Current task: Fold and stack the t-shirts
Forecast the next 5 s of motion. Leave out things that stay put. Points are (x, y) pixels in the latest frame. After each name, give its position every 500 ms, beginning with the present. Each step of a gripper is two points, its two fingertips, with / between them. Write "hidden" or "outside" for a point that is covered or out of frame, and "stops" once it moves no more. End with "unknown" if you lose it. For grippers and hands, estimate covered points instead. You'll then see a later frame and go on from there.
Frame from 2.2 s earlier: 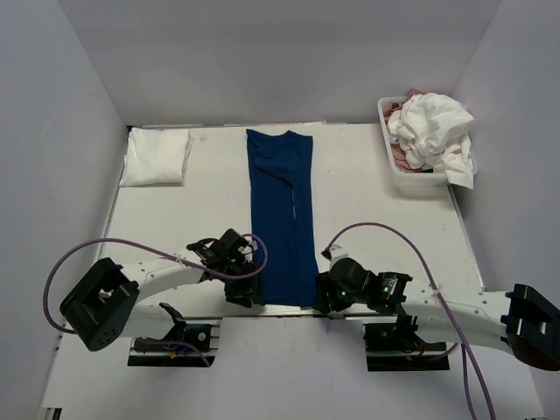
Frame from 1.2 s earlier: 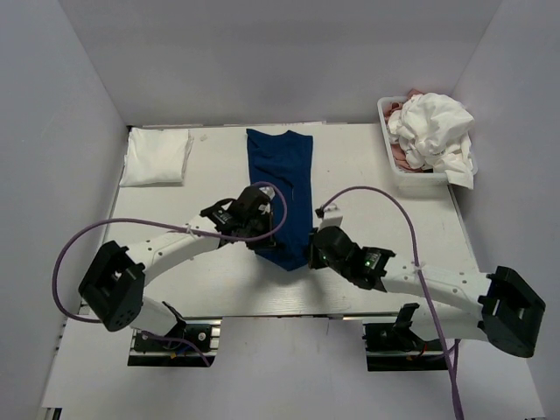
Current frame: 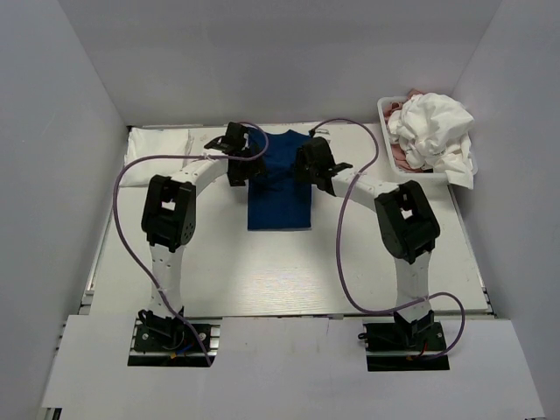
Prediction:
dark blue t-shirt: (280, 181) (280, 181) (280, 181) (280, 181) (280, 181) (280, 182) (281, 189) (281, 203) (280, 192) (280, 184) (279, 183)
robot's left gripper: (245, 183)/(266, 176) (232, 205)/(255, 195) (220, 245)/(244, 234) (219, 244)/(243, 234) (238, 230)/(258, 222) (257, 228)/(257, 228) (255, 235)/(255, 235) (257, 240)/(257, 240) (253, 176)/(253, 176) (248, 151)/(248, 151) (236, 156)/(258, 146)
robot's right gripper: (294, 173)/(308, 175) (284, 187)/(307, 186) (250, 195)/(269, 190) (259, 160)/(280, 158) (297, 203)/(319, 204) (301, 218)/(319, 220) (308, 224)/(308, 224) (312, 234)/(312, 234) (304, 183)/(304, 183) (302, 157)/(302, 157) (298, 154)/(317, 162)

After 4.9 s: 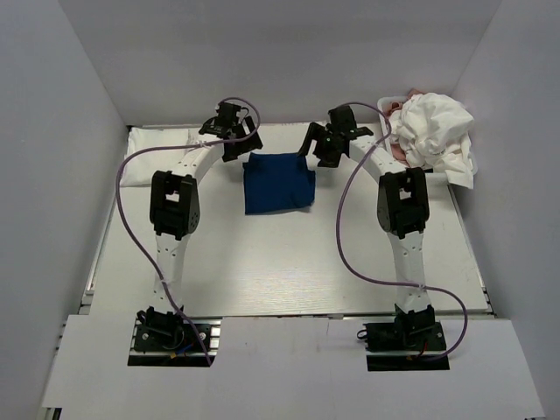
dark blue t-shirt: (279, 183) (279, 183) (282, 186) (283, 186) (283, 186) (286, 185) (241, 170) (203, 152) (194, 150) (179, 147) (165, 149)
robot's left gripper: (237, 156)/(259, 147) (250, 166)/(272, 158) (257, 181)/(277, 171) (248, 179)/(270, 170) (244, 190)/(263, 185) (264, 183)/(266, 183) (221, 159)/(223, 159) (181, 135)/(183, 135) (176, 125)/(179, 126) (158, 122)/(161, 123) (143, 129)/(146, 130)
robot's right gripper: (297, 156)/(317, 165) (275, 165)/(293, 170) (289, 185)/(301, 198) (295, 168)/(311, 172) (314, 181)/(335, 184) (323, 184)/(345, 186) (332, 186)/(357, 188) (332, 191)/(357, 193) (333, 192)/(357, 194) (332, 193)/(356, 195) (331, 188)/(356, 190)

